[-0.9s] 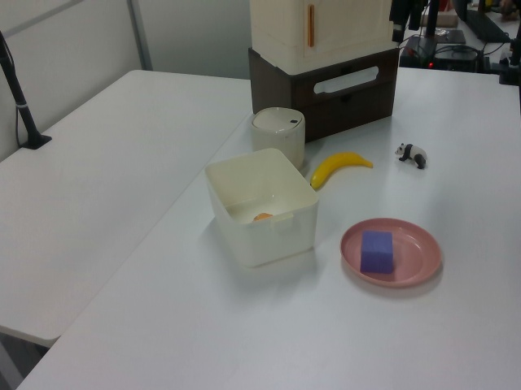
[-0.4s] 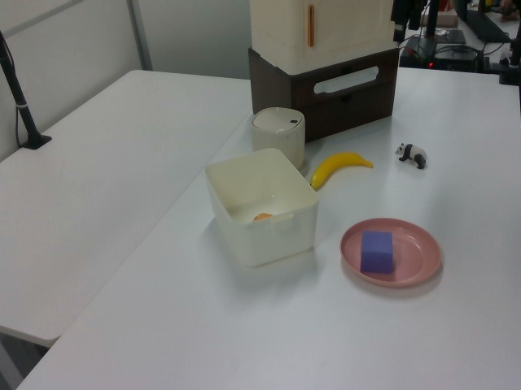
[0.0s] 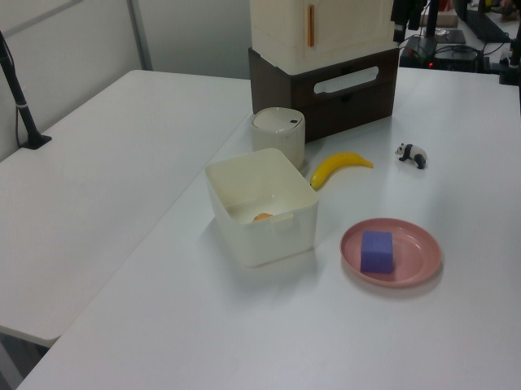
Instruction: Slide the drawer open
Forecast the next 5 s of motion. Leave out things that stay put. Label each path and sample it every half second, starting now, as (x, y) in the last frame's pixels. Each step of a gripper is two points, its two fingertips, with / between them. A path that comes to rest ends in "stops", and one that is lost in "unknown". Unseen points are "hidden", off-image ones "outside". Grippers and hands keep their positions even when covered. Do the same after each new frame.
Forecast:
gripper: (413, 30)/(399, 41) (412, 31)/(398, 42) (413, 30)/(399, 41) (413, 29)/(399, 41) (412, 32)/(398, 44) (400, 41)/(405, 56) (385, 53)/(399, 72) (373, 68)/(388, 88) (362, 76)/(377, 96) (353, 75)/(365, 97) (353, 81)/(365, 103)

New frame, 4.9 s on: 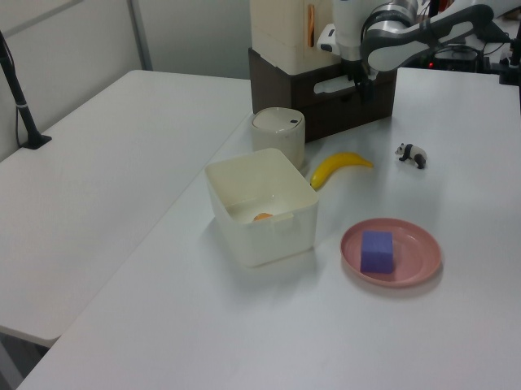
dark brown drawer with white handle: (346, 80) (346, 80) (348, 82) (351, 85) (353, 88) (356, 90) stops
gripper: (353, 80)/(366, 103) (347, 90)/(358, 114) (342, 96)/(349, 122) (342, 101)/(345, 127) (348, 106)/(352, 131) (353, 110)/(358, 135) (349, 102)/(348, 125) (350, 75)/(343, 94) (377, 43)/(358, 56) (401, 21)/(378, 30) (402, 21)/(380, 31)

